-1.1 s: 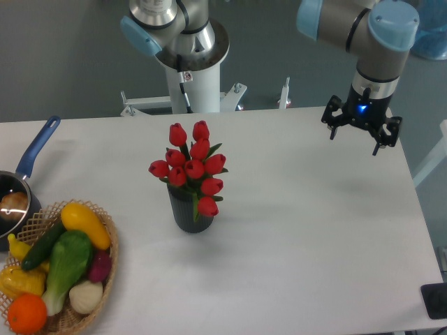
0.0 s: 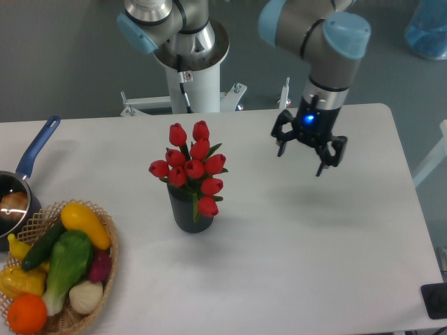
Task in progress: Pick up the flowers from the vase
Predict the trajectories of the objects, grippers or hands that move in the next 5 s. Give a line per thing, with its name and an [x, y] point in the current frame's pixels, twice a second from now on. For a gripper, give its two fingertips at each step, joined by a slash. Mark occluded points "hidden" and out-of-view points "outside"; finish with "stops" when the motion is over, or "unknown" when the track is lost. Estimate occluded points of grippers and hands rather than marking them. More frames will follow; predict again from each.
red tulip bouquet: [192, 170] [192, 170] [192, 170] [192, 170] [188, 170] [184, 168] [183, 143] [178, 126] [172, 107] [173, 87] [225, 92]
gripper: [323, 169]/[287, 152] [281, 176]/[247, 155] [245, 177]/[212, 152] [226, 178]/[197, 149] [208, 184]/[180, 152] [198, 170]/[198, 170] [199, 154]/[199, 154] [197, 137]/[197, 137] [188, 120]/[188, 120] [191, 101]/[191, 101] [240, 94]/[240, 94]

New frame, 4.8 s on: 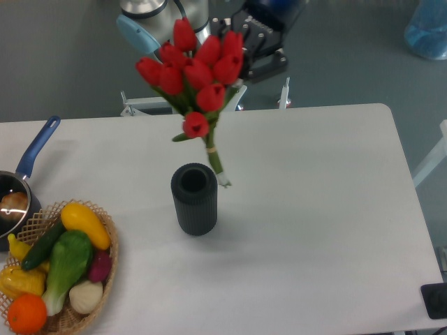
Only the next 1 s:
red tulip bouquet: [196, 82] [284, 111] [329, 142]
gripper: [214, 94]/[214, 94] [303, 115]/[303, 115] [345, 135]/[345, 135]

